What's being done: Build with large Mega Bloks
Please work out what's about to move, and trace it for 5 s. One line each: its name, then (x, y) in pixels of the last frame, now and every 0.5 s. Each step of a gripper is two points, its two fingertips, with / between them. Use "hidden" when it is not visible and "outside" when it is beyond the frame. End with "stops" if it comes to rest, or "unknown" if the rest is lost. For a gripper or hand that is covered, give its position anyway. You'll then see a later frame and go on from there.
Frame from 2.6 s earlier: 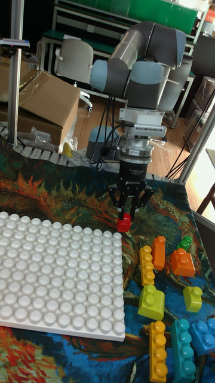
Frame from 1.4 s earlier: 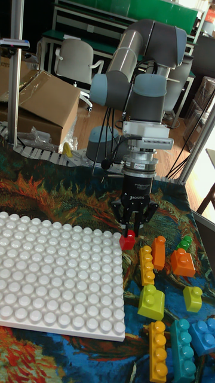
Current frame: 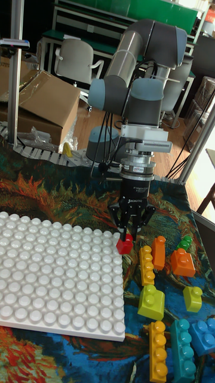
small red block: (125, 245) (125, 244) (125, 246) (123, 249) (123, 250) (124, 249) (122, 251) (121, 252) (120, 253) stops
black two-finger gripper: (123, 241)/(134, 241) (124, 240)/(135, 240) (122, 243)/(134, 242) (121, 246)/(132, 245) (120, 247)/(132, 246) (120, 246)/(132, 246) (118, 247)/(130, 248) (117, 248)/(129, 249) (116, 249)/(128, 250) (116, 250)/(128, 251) (116, 251)/(127, 252)

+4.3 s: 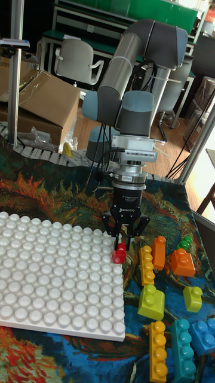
small red block: (120, 254) (120, 254) (120, 255) (119, 256) (119, 257) stops
black two-finger gripper: (116, 250)/(128, 251) (116, 250)/(127, 251) (115, 251)/(127, 252) (115, 252)/(127, 253) (114, 253)/(126, 254) (113, 254)/(128, 255) (112, 254)/(130, 255) (111, 250)/(132, 251) (117, 241)/(130, 241) (124, 229)/(127, 229) (126, 227)/(129, 227)

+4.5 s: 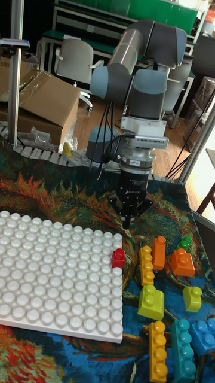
black two-finger gripper: (124, 229)/(127, 229) (126, 227)/(129, 227) (127, 226)/(130, 226) (128, 225)/(131, 225) (126, 229)/(129, 229) (123, 232)/(126, 232) (122, 237)/(125, 237) (122, 242)/(125, 242) (122, 246)/(125, 246) (121, 251)/(124, 251) (122, 253)/(125, 254)

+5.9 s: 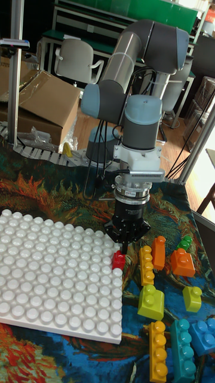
black two-finger gripper: (123, 254)/(126, 255) (123, 249)/(126, 249) (122, 252)/(125, 253) (122, 255)/(125, 256) (121, 254)/(124, 254) (121, 251)/(124, 252) (121, 250)/(124, 250) (116, 241)/(121, 241) (119, 239)/(134, 241) (123, 237)/(144, 240) (137, 234)/(157, 237)

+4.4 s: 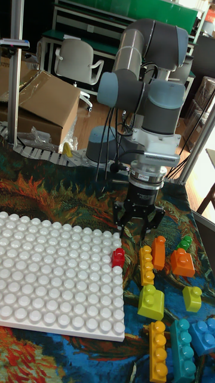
black two-finger gripper: (121, 238)/(142, 240) (134, 235)/(155, 238) (148, 232)/(168, 235) (154, 229)/(173, 233) (156, 227)/(175, 231) (157, 226)/(176, 229) (155, 226)/(175, 230) (157, 229)/(176, 232) (155, 235)/(174, 238) (154, 240)/(172, 244) (153, 241)/(171, 245)

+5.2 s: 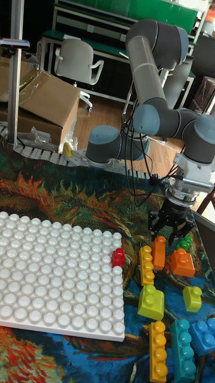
narrow orange sloped block: (159, 253) (160, 253) (161, 253) (162, 251) (167, 244) (165, 241) (157, 231) (145, 226) (129, 223) (118, 225) (107, 228)
black two-finger gripper: (153, 241)/(170, 245) (154, 243)/(170, 246) (155, 244)/(169, 246) (157, 244)/(169, 246) (161, 237)/(174, 239) (159, 234)/(172, 236) (151, 224)/(164, 226) (139, 219)/(153, 221) (123, 216)/(137, 217) (112, 218)/(125, 220) (101, 221)/(114, 223)

